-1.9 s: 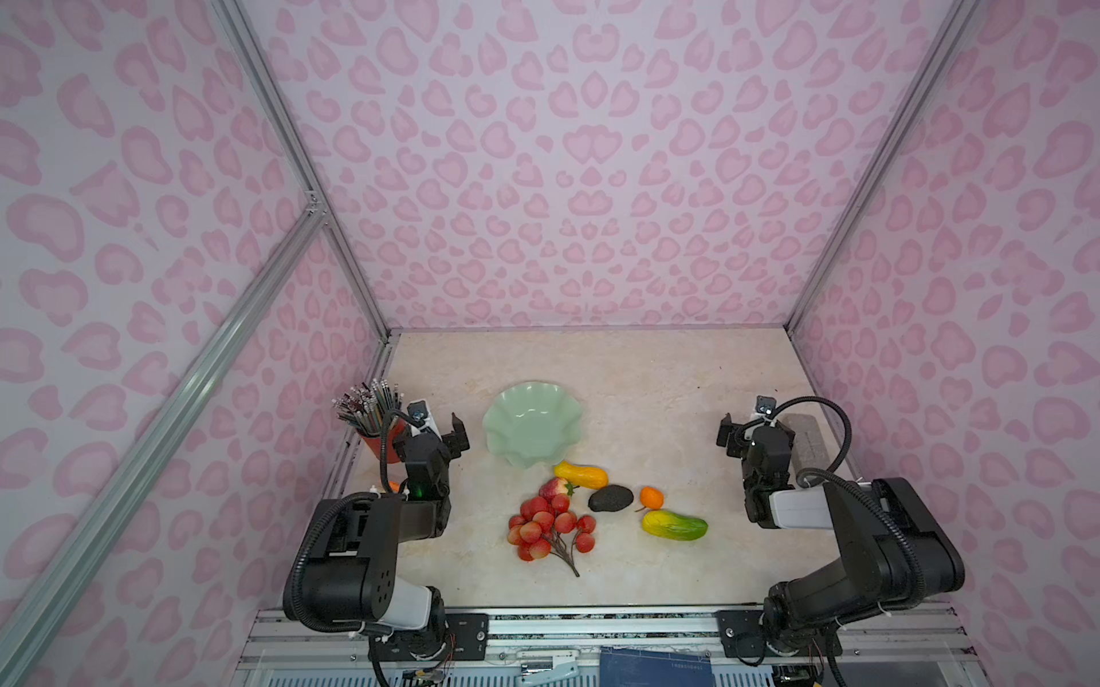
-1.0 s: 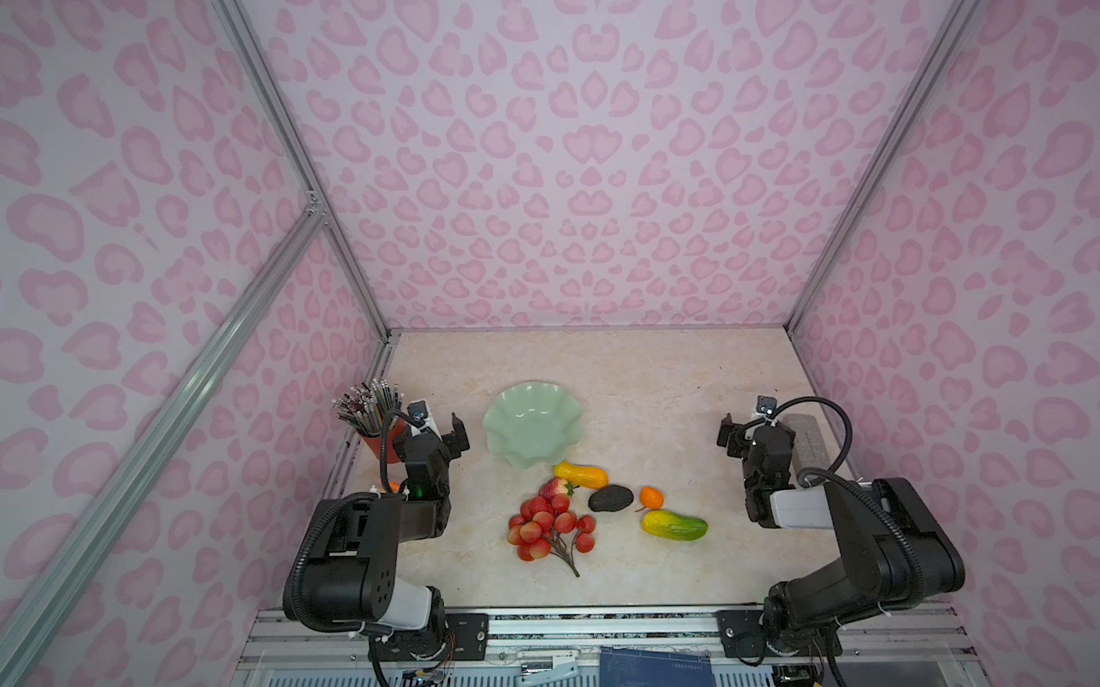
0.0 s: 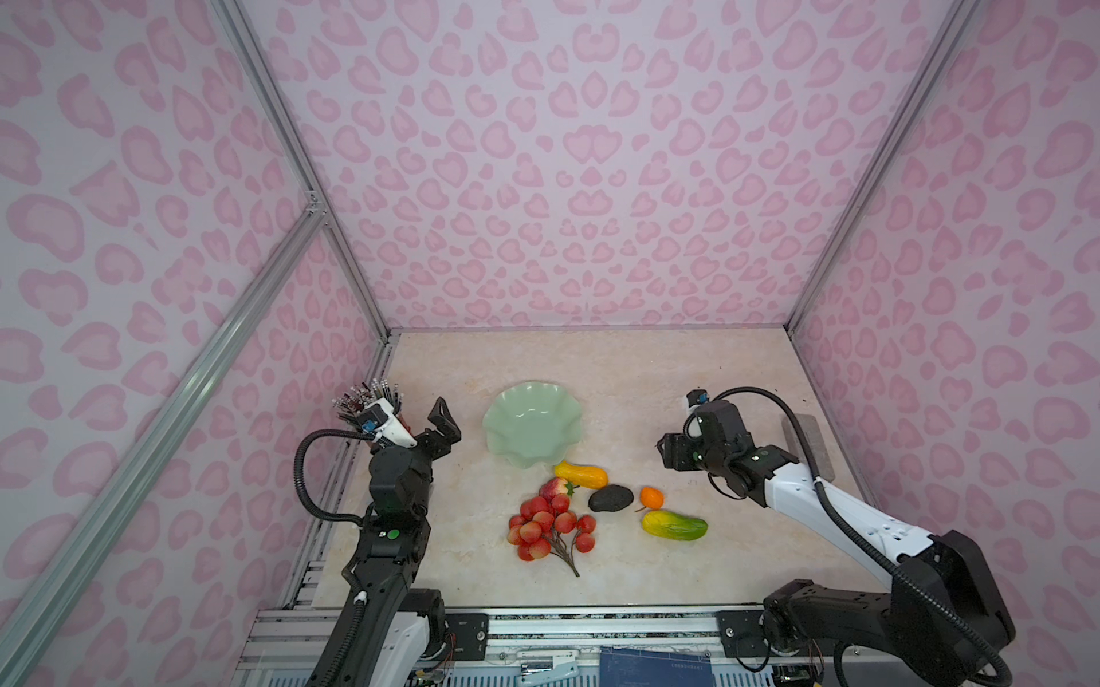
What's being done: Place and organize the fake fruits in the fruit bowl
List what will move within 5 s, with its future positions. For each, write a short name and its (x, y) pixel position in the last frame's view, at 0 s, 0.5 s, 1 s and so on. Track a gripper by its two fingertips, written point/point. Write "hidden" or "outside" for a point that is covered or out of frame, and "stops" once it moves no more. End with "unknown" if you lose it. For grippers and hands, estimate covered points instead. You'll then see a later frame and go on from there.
green and yellow cucumber: (674, 524) (674, 524) (674, 524) (653, 520) (593, 446) (539, 408) (543, 424) (543, 423) (543, 423) (543, 423) hidden
dark avocado: (610, 498) (610, 498) (610, 498) (610, 498) (610, 498) (610, 498) (610, 498) (610, 498) (610, 498) (610, 498) (587, 467)
robot's left gripper: (401, 420)/(443, 400) (415, 411)/(455, 395) (415, 406)/(456, 392) (414, 410)/(456, 395) (412, 414)/(454, 400) (416, 428)/(457, 416) (424, 425)/(463, 415) (531, 419)/(562, 431) (595, 462)/(620, 487) (604, 484)/(624, 508) (607, 460)/(621, 475)
robot's right gripper: (658, 446)/(689, 445) (649, 514)/(685, 501) (650, 531)/(684, 513) (643, 526)/(652, 520) (569, 428)/(580, 422) (529, 411)/(539, 406) (525, 409)/(548, 398) (608, 394)/(643, 389) (663, 388)/(698, 395) (672, 390)/(706, 398) (676, 388)/(710, 397)

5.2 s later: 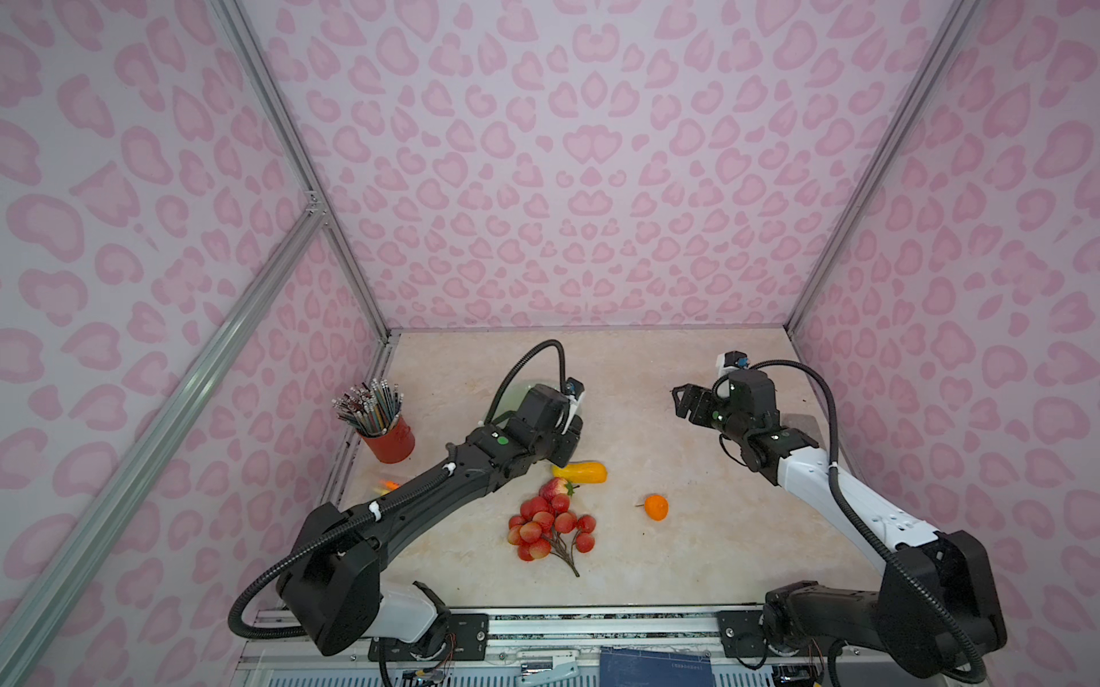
dark avocado: (567, 440) hidden (536, 435) (534, 435) (534, 435) (534, 435) hidden hidden (534, 435) stops
small orange: (655, 507) (655, 507) (655, 507) hidden hidden hidden hidden (560, 398) stops
long yellow squash: (579, 472) (579, 472) (579, 472) (579, 472) (579, 472) (579, 472) (579, 472) (579, 472) hidden hidden (570, 448)
robot's left gripper: (561, 426)/(578, 437) (527, 420)/(544, 425) (521, 423)/(549, 429) (501, 383)/(539, 386) (473, 432)/(512, 428) (472, 445)/(510, 440) (490, 438)/(527, 439) (571, 438)/(601, 461) (581, 455)/(603, 483) (588, 463)/(600, 480) (594, 420)/(607, 433)
robot's right gripper: (674, 391)/(707, 400) (660, 418)/(693, 425) (646, 487)/(681, 489) (640, 503)/(662, 504) (608, 443)/(620, 442) (553, 393)/(564, 390) (550, 386)/(576, 380) (635, 390)/(667, 392) (674, 401)/(708, 409) stops

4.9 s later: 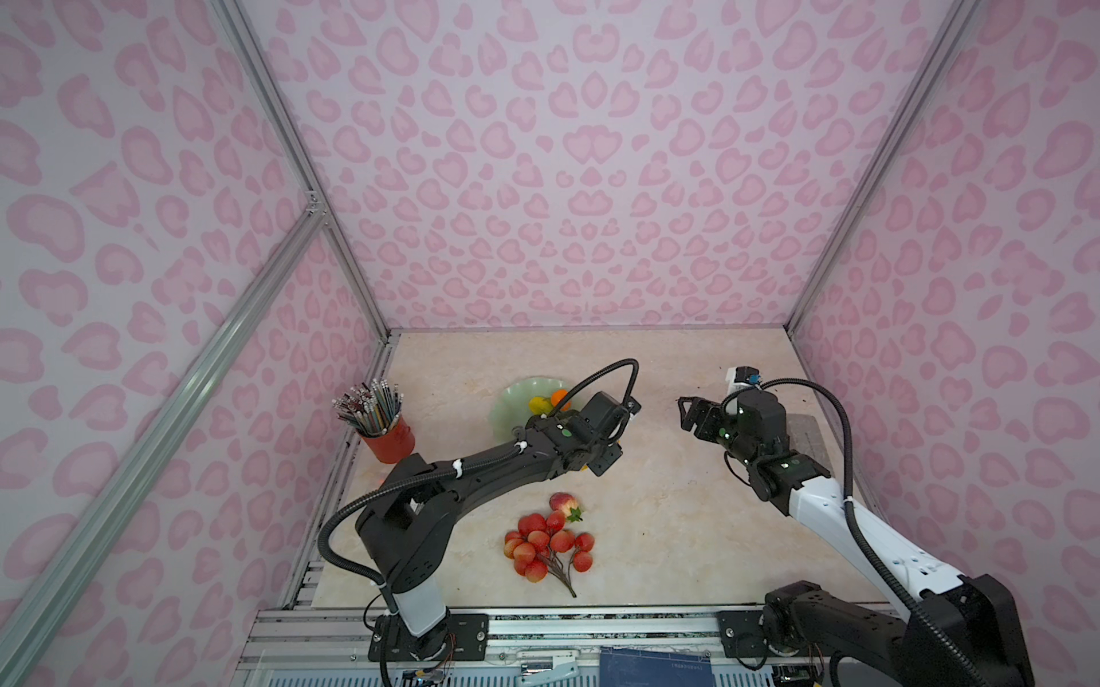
long yellow squash: (581, 457) (528, 414) (518, 407) stops
red and yellow peach: (566, 505) (566, 505) (566, 505) (566, 505) (566, 505) (566, 505) (567, 504) (576, 486) (548, 426) (553, 435) (553, 436)
robot's left gripper: (598, 435)/(611, 449) (520, 385)/(537, 391) (513, 395)/(529, 398) (506, 377)/(535, 380) (468, 381)/(510, 380) (441, 411)/(486, 402) (433, 412)/(479, 402) (430, 417)/(477, 407) stops
robot's right gripper: (680, 400)/(714, 410) (676, 402)/(710, 412) (669, 404)/(701, 413) (655, 408)/(686, 415) (575, 475)/(602, 468) (562, 496)/(587, 488) (559, 506)/(578, 501) (572, 487)/(582, 484) (544, 428)/(554, 424) (543, 426)/(564, 418) (581, 521)/(598, 506)

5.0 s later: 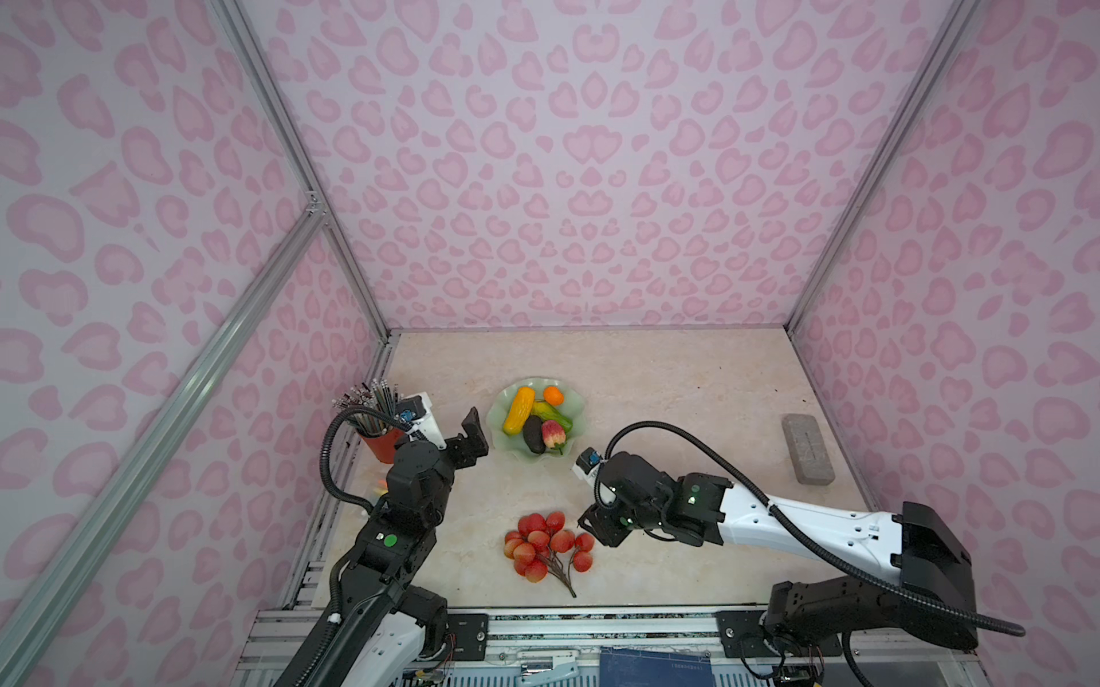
bunch of red lychees: (548, 548) (548, 548) (547, 531) (547, 520) (546, 518) (544, 515) (542, 511) (537, 477) (533, 422) (536, 404) (535, 415)
robot's right gripper: (581, 521)/(598, 506) (558, 548)/(571, 534) (550, 519)/(562, 509) (566, 514)/(580, 500) (572, 553)/(584, 539) (563, 545)/(574, 533) (565, 531)/(566, 529) (558, 500)/(560, 497) (551, 424)/(553, 422) (551, 427)/(559, 421) (582, 414)/(619, 397)

